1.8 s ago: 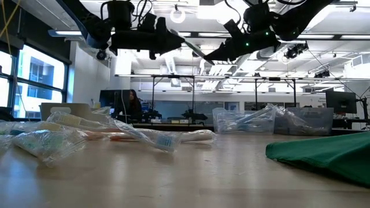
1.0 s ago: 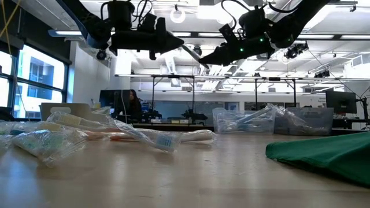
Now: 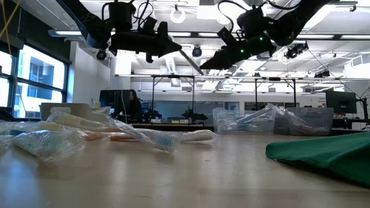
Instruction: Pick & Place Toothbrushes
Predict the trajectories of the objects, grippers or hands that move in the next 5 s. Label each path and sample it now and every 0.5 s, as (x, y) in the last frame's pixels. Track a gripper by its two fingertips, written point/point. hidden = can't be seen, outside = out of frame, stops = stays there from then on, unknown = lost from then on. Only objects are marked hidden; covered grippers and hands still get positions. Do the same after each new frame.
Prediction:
wrapped white-green toothbrush: (186, 55) (162, 62) (137, 68) (107, 72) (91, 82) (80, 91) (79, 94) hidden hidden hidden hidden
robot's left gripper: (181, 47)/(181, 47) (165, 54)/(165, 53) (139, 58)/(139, 58) (111, 63)/(111, 63) (87, 70)/(87, 70) (83, 89)/(83, 90) (75, 93)/(82, 97) (84, 94)/(92, 100) (98, 92)/(103, 97) (110, 97)/(110, 97) (122, 92)/(122, 92)
robot's right gripper: (201, 67)/(204, 65) (217, 73)/(222, 70) (221, 74)/(226, 73) (222, 76)/(227, 75) (223, 79)/(228, 78) stops

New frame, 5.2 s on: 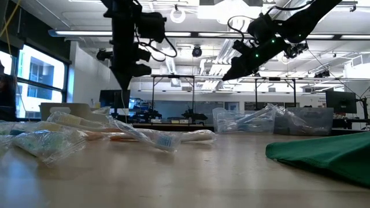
wrapped pale blue toothbrush: hidden hidden hidden hidden hidden hidden hidden hidden hidden (137, 91) (161, 58)
robot's left gripper: (125, 90)/(125, 90) (128, 107)/(128, 107) (138, 102)/(138, 102) (137, 102)/(143, 101) (129, 104)/(138, 104) (122, 116)/(132, 115) (123, 130)/(132, 130) (129, 134)/(135, 134) (141, 127)/(142, 127) (158, 86)/(158, 86) (175, 43)/(175, 43)
robot's right gripper: (223, 80)/(228, 79) (223, 80)/(228, 79) (223, 79)/(228, 79) (223, 79)/(228, 79) (223, 79)/(228, 79) (223, 79)/(228, 79) (223, 79)/(228, 79) (223, 79)/(228, 79) (223, 79)/(228, 79) (223, 79)/(228, 79) (215, 65)/(216, 68)

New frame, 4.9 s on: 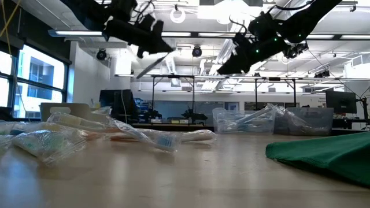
wrapped pale blue toothbrush: (158, 62) (173, 44) (182, 40) (188, 39) (189, 37) (190, 36) (190, 36) (190, 36) (193, 43) (205, 49) (233, 56)
robot's left gripper: (172, 50)/(173, 50) (184, 22)/(185, 22) (193, 15)/(194, 14) (199, 15)/(199, 14) (199, 14)/(199, 13) (199, 14)/(199, 13) (199, 13)/(199, 13) (200, 22)/(200, 17) (195, 27)/(197, 21) (188, 39)/(190, 33) (188, 40)/(190, 35)
robot's right gripper: (218, 72)/(220, 74) (200, 43)/(200, 46) (189, 41)/(190, 43) (188, 37)/(189, 40) (187, 32)/(187, 36) (187, 32)/(187, 34) (187, 33)/(187, 33) (187, 33)/(187, 33) (189, 39)/(189, 39) (200, 37)/(200, 38) (230, 53)/(231, 53)

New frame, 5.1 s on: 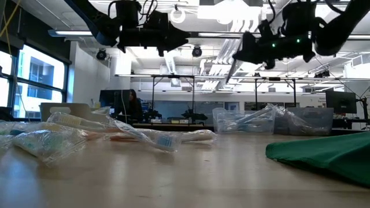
wrapped pale blue toothbrush: (236, 57) (238, 81) (236, 94) (235, 104) (235, 108) (238, 116) stops
robot's left gripper: (188, 40)/(190, 35) (189, 51)/(191, 45) (189, 51)/(191, 45) (188, 53)/(191, 46) (188, 53)/(191, 46) (188, 53)/(191, 46) (188, 57)/(190, 50) (183, 52)/(184, 45) (173, 59)/(171, 54) (170, 52)/(165, 47) (160, 57)/(151, 52)
robot's right gripper: (233, 56)/(233, 56) (236, 80)/(236, 80) (232, 92)/(233, 92) (232, 98)/(237, 100) (239, 85)/(247, 86) (249, 74)/(257, 72) (221, 59)/(225, 60) (220, 62)/(224, 65) (220, 65)/(223, 69) (219, 52)/(217, 60) (221, 43)/(221, 43)

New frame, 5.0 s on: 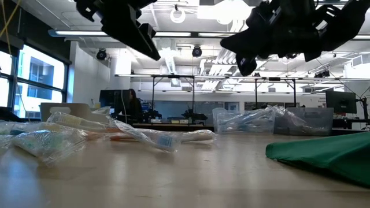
wrapped blue-white toothbrush: (143, 136) (143, 136) (143, 136) (143, 136) (144, 136) (150, 129) (162, 109) (178, 85) (210, 53) (216, 41) (216, 41)
robot's left gripper: (159, 58)/(151, 53) (156, 70)/(147, 65) (141, 100)/(126, 96) (138, 133)/(125, 135) (134, 140)/(122, 141) (127, 139)/(126, 139) (146, 107)/(145, 107) (176, 95)/(176, 94) (210, 57)/(210, 56) (216, 47)/(216, 47) (215, 49)/(215, 48)
robot's right gripper: (222, 42)/(221, 43) (225, 38)/(224, 39) (226, 45)/(226, 45) (225, 51)/(225, 51) (225, 50)/(225, 50) (225, 50)/(225, 50) (231, 41)/(231, 41) (259, 2)/(259, 2) (245, 41)/(245, 41) (235, 42)/(236, 44) (223, 44)/(226, 48)

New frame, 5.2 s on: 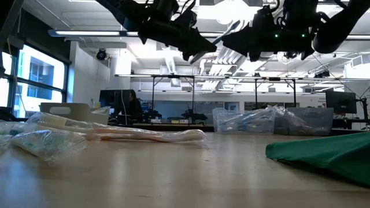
wrapped blue-white toothbrush: (216, 42) (217, 43) (218, 42) (218, 43) (218, 44) (218, 48) (225, 60) (237, 77) (238, 90) (237, 101) (236, 107)
robot's left gripper: (215, 49)/(215, 48) (217, 49)/(217, 49) (217, 49)/(218, 48) (217, 50)/(217, 49) (215, 55)/(217, 50) (215, 55)/(217, 50) (206, 66)/(207, 62) (199, 59)/(199, 55) (199, 59)/(199, 55) stops
robot's right gripper: (222, 39)/(223, 44) (223, 30)/(224, 35) (223, 33)/(223, 33) (223, 33)/(223, 33) (223, 35)/(223, 35) (223, 37)/(223, 37) (229, 42)/(229, 43) (243, 67)/(244, 67) (237, 88)/(237, 88) (239, 94)/(245, 97) (245, 97)/(253, 95)

